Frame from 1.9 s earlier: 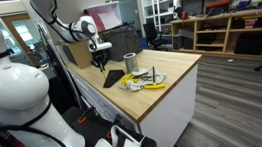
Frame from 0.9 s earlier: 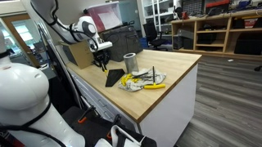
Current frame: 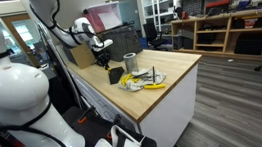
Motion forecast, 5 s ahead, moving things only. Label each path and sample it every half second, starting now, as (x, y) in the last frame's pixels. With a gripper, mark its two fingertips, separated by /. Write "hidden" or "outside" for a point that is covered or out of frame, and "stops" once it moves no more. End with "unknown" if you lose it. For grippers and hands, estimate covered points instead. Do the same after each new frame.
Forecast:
small yellow T-handle hex key: (109, 70) (98, 79) (93, 84) stops
gripper: (109, 68)/(107, 69) (111, 69)/(105, 73) (112, 68)/(104, 74) (115, 72)/(105, 76) (109, 72)/(100, 76) (107, 74)/(98, 79) (114, 74)/(105, 79) (118, 76)/(114, 78) (120, 79)/(120, 79) (120, 80)/(120, 80) (117, 79)/(117, 79)

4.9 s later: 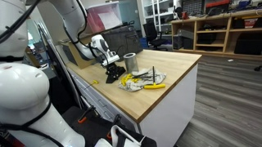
gripper: (117, 79)/(117, 79) (115, 76)/(115, 76) (112, 75)/(112, 75) (108, 73)/(104, 76) (105, 72)/(96, 77) (102, 74)/(93, 79) (101, 75)/(93, 79) (99, 78)/(96, 80) (98, 80)/(96, 81) (99, 81)/(94, 83) (97, 83)/(97, 83)

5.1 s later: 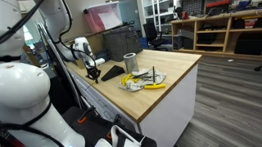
gripper: (97, 83)/(97, 83) (97, 82)/(97, 82) (101, 81)/(101, 81) (103, 80)/(101, 81) (106, 77)/(99, 81) (104, 77)/(96, 82) (102, 77)/(94, 82) (100, 77)/(92, 83) (100, 78)/(92, 84) (99, 79)/(92, 85) (97, 81)/(94, 84)

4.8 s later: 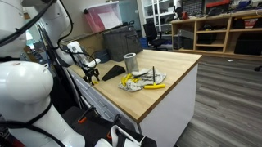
small yellow T-handle hex key: (93, 85) (93, 84) (103, 76) (114, 66) (121, 47) (128, 33) (130, 40) (131, 48) (131, 54) (130, 58) (131, 59)
gripper: (98, 80)/(93, 85) (97, 82)/(95, 83) (103, 78)/(102, 79) (116, 63)/(115, 64) (123, 42)/(122, 43) (131, 28)/(130, 30) (132, 39)/(131, 40) (133, 46)/(132, 48) (133, 52)/(133, 54) (131, 50)/(129, 55) (131, 47)/(125, 56)

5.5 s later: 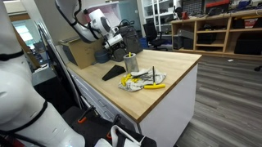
small yellow T-handle hex key: (131, 59) (131, 59) (131, 59) (131, 59) (131, 59) (130, 59) (129, 59) (129, 54) (125, 46) (118, 41) (113, 44)
gripper: (126, 52)/(116, 58) (127, 48)/(116, 51) (132, 48)/(121, 50) (133, 52)/(122, 54) (134, 53)/(124, 55) (131, 55)/(125, 56) (129, 55)/(128, 55) (129, 52)/(128, 53) (125, 42)/(124, 43) (117, 36)/(116, 37) (112, 41)/(111, 42)

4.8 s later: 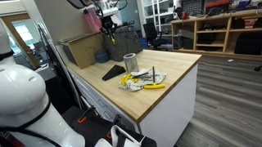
small yellow T-handle hex key: (114, 42) (112, 48) (109, 57) (110, 59) (110, 59) (109, 60) (104, 62) (103, 63) stops
gripper: (114, 39)/(112, 39) (112, 45)/(110, 46) (109, 54)/(108, 55) (110, 57)/(108, 57) (110, 57)/(108, 57) (109, 57)/(108, 58) (104, 59)/(103, 60) (102, 61)/(100, 62) stops

